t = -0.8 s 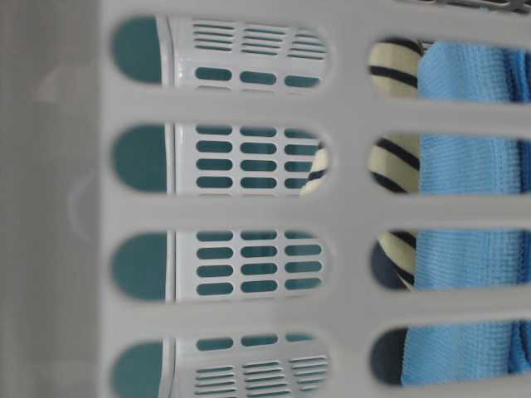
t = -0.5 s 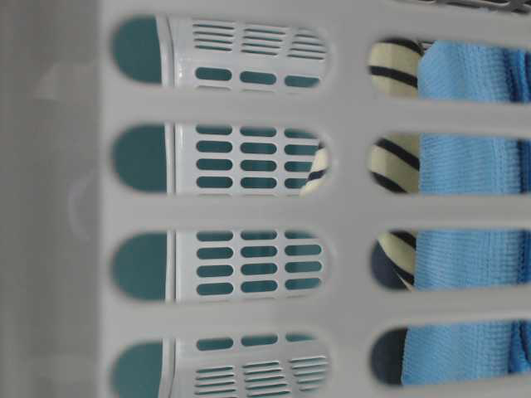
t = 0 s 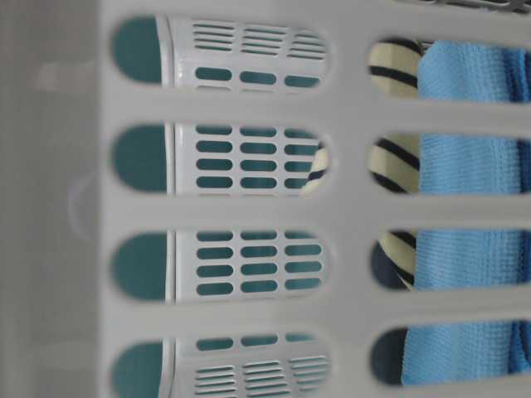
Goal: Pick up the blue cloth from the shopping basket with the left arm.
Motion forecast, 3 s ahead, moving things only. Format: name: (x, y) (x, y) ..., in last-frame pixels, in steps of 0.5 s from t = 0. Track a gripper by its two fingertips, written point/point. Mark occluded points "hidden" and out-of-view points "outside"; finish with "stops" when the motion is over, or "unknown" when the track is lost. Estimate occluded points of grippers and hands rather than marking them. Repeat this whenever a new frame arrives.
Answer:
robot gripper: outside outside outside (396, 206)/(404, 251) (495, 221)/(509, 242) (480, 226)/(485, 244) outside

